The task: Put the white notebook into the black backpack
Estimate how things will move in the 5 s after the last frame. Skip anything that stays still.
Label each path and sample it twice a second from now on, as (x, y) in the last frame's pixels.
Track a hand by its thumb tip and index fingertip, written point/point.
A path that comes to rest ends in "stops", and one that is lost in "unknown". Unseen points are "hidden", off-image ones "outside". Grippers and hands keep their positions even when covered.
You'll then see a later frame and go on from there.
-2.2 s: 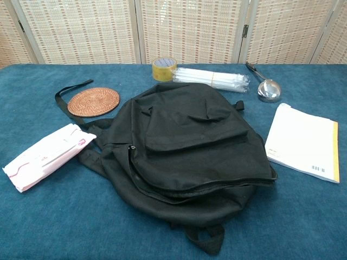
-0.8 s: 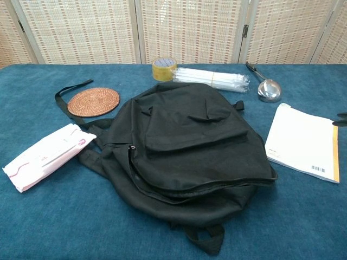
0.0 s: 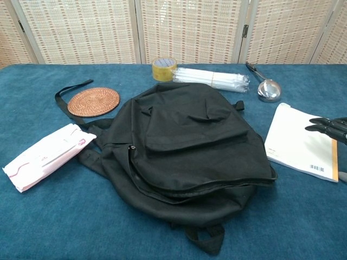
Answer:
white notebook: (301, 142) (292, 133) (278, 120) (271, 113) (273, 108) (275, 107) (281, 91) (287, 58) (291, 28) (293, 26) (295, 29)
left robot hand: outside outside outside outside outside outside outside (20, 139)/(45, 83) (81, 169)/(131, 116) (143, 193)/(192, 145) (173, 199)/(214, 158)
right robot hand: (338, 174)/(306, 128) (323, 161)/(295, 116) (298, 139)/(275, 104) (281, 126)/(264, 98) (279, 117)/(271, 110) (281, 118)/(277, 111) (298, 85)/(298, 73) (323, 32)/(322, 21) (336, 0)/(331, 0) outside outside

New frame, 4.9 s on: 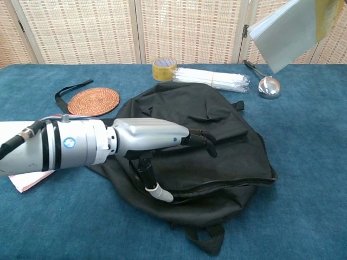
white notebook: (294, 29) (297, 30) (296, 29) (285, 22) (247, 17) (204, 39) (165, 82) (168, 143) (188, 168) (188, 171) (179, 159)
black backpack: (183, 156) (183, 156) (183, 156) (183, 154) (184, 148) (185, 144) (185, 142) stops
left robot hand: (171, 199)/(215, 156) (181, 196)/(209, 165) (195, 171)/(203, 154) (193, 132)/(196, 114) (187, 91)/(183, 77) (180, 76)/(179, 62) (176, 71)/(177, 56) (178, 70)/(178, 56) (176, 69)/(174, 56) (174, 69)/(172, 55) (173, 67)/(171, 54)
right robot hand: outside outside outside outside outside outside (200, 51)/(194, 30) (202, 104)/(197, 94) (227, 151)/(218, 141) (233, 162)/(224, 153) (220, 155)/(210, 146)

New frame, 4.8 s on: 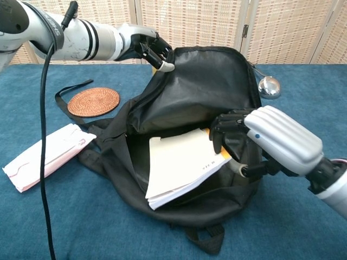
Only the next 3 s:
white notebook: (184, 165) (171, 151) (171, 149) (176, 153) hidden hidden hidden
black backpack: (185, 141) (185, 141) (184, 140) (184, 142) (182, 156) stops
left robot hand: (173, 68)/(171, 54) (173, 66)/(171, 53) (170, 64)/(166, 52) (168, 69)/(169, 59) (133, 76)/(146, 51) (63, 57)/(75, 29) outside
right robot hand: (228, 161)/(217, 152) (208, 145)/(199, 138) (209, 149)/(200, 142) (226, 144)/(198, 101) (300, 125)/(269, 70) outside outside

